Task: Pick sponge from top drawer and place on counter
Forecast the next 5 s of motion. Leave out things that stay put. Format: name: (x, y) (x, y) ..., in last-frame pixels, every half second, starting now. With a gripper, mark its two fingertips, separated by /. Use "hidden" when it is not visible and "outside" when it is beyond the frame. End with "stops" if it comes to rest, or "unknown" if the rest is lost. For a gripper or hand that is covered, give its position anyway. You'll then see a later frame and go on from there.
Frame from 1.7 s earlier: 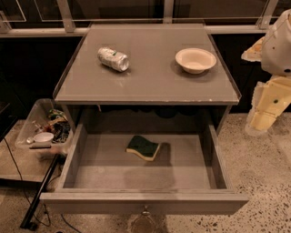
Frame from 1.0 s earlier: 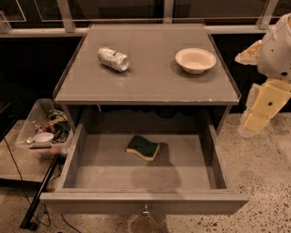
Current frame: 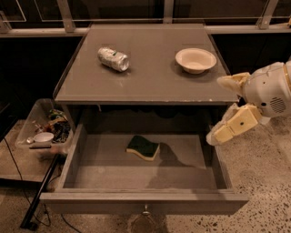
robot gripper with yellow fingers: (218, 81)/(210, 141) (210, 83)/(202, 142) (199, 91)/(188, 148) (188, 100)/(173, 156) (182, 107)/(165, 164) (177, 112)/(160, 167) (172, 116)/(155, 169) (167, 120)/(150, 170) (162, 122)/(144, 170) (157, 124)/(138, 170) (154, 127)/(135, 170)

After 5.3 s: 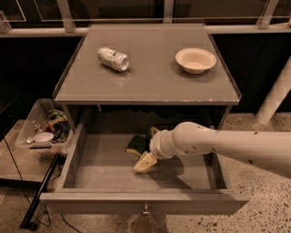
green and yellow sponge: (143, 148) (143, 149) (140, 151) (143, 148) (149, 147) (158, 141) (167, 131) (170, 103) (166, 88) (159, 78) (152, 69)
robot gripper with yellow fingers: (152, 128)/(134, 171) (147, 135)/(133, 166) (142, 141)/(134, 160) (146, 138)/(138, 157) (151, 137)/(144, 157) (160, 131)/(153, 152) (168, 120)/(162, 143) (170, 90)/(165, 115) (165, 74)/(161, 99) (157, 65)/(154, 89) (150, 56)/(147, 79)

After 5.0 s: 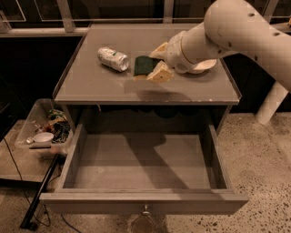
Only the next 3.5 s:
green and yellow sponge: (152, 69) (152, 63) (156, 61) (157, 65) (154, 72) (153, 76) stops
robot gripper with yellow fingers: (150, 56)/(147, 79) (150, 51)/(147, 72) (154, 50)/(151, 70) (155, 54)/(152, 73) (152, 60)/(149, 79) (151, 64)/(149, 82) (151, 64)/(149, 82) (151, 65)/(149, 86)

